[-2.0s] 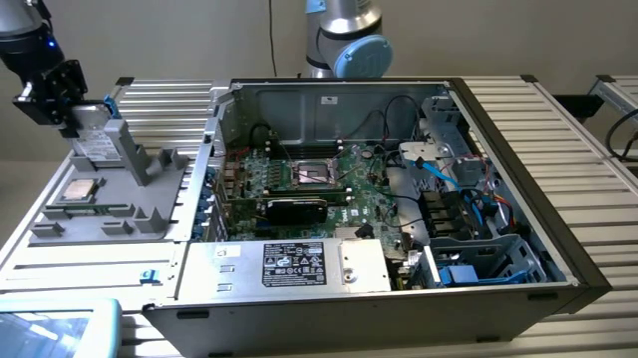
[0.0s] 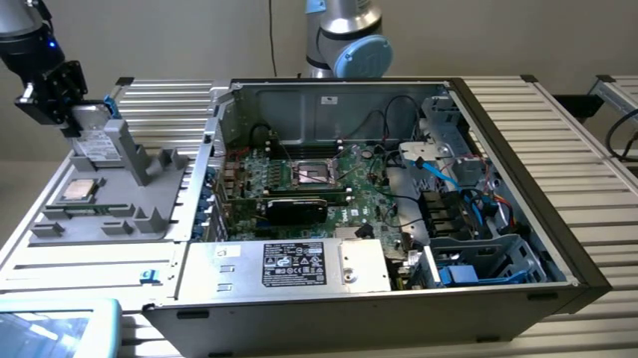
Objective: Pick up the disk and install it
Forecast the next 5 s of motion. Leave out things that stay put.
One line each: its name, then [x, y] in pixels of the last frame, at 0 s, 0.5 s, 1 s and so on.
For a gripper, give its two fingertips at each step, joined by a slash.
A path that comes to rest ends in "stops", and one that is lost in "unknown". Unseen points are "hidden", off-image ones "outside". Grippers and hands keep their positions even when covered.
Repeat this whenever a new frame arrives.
hard disk in blue caddy: [96, 132] [96, 132] [96, 132] [96, 131] [95, 130] [93, 126] [89, 117] [83, 107] [77, 95] [70, 82] [63, 69]
gripper: [88, 126]/[77, 140] [88, 127]/[78, 140] [87, 130]/[79, 139] [87, 130]/[79, 139] [86, 128]/[78, 137] [83, 123]/[75, 133] [77, 114]/[69, 124] [70, 104]/[62, 113] [63, 92]/[54, 102] [55, 80]/[46, 89] [49, 67]/[39, 76]

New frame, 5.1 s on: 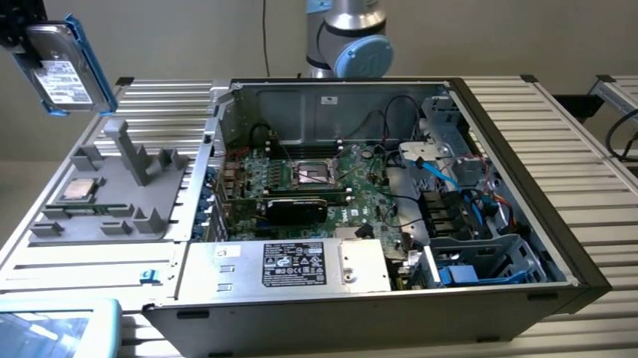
hard disk in blue caddy: [62, 67] [63, 56] [64, 44] [65, 33] [70, 24] [79, 16] [91, 10] [104, 4] [119, 2] [134, 0] [143, 0]
gripper: [48, 65]/[38, 73] [44, 51]/[33, 59] [43, 38]/[32, 47] [48, 27]/[37, 35] [55, 17]/[44, 25] [62, 8]/[51, 16] [72, 1]/[62, 8] outside/[74, 1] outside outside outside

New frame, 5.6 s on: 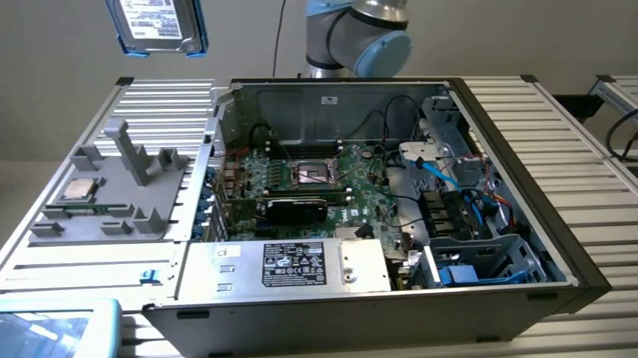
hard disk in blue caddy: [155, 0] [168, 0] [181, 0] [190, 0] [197, 0] [204, 0] [218, 0] [229, 0] [236, 1] [243, 2] [250, 6]

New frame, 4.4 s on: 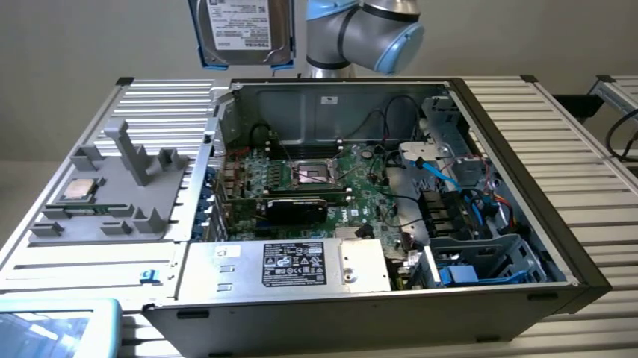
hard disk in blue caddy: [242, 1] [248, 5] [255, 9] [263, 13] [272, 18] [281, 22] [294, 26] [310, 28] [331, 30] [354, 32] [374, 33]
gripper: outside outside outside outside/[233, 4] outside/[241, 8] [254, 2]/[250, 13] [266, 6]/[263, 18] [282, 9]/[281, 21] [302, 11]/[302, 22] [324, 12]/[326, 24] [348, 14]/[351, 25]

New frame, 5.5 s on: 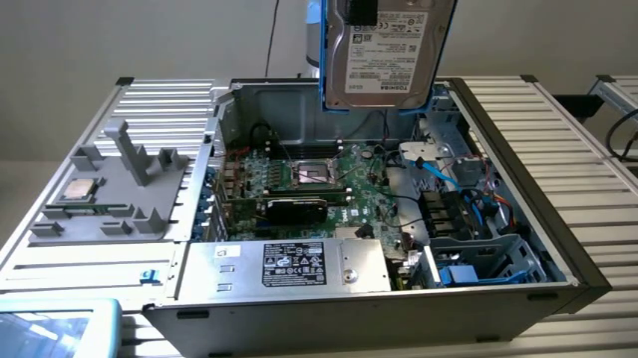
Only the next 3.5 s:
hard disk in blue caddy: [387, 34] [400, 33] [414, 35] [429, 39] [445, 44] [464, 48] [484, 52] [504, 56]
gripper: [356, 14]/[360, 25] [362, 13]/[366, 25] [387, 13]/[393, 25] [399, 17]/[406, 28] [414, 21]/[422, 33] [438, 24]/[448, 36] [454, 29]/[466, 42] [468, 33]/[482, 47]

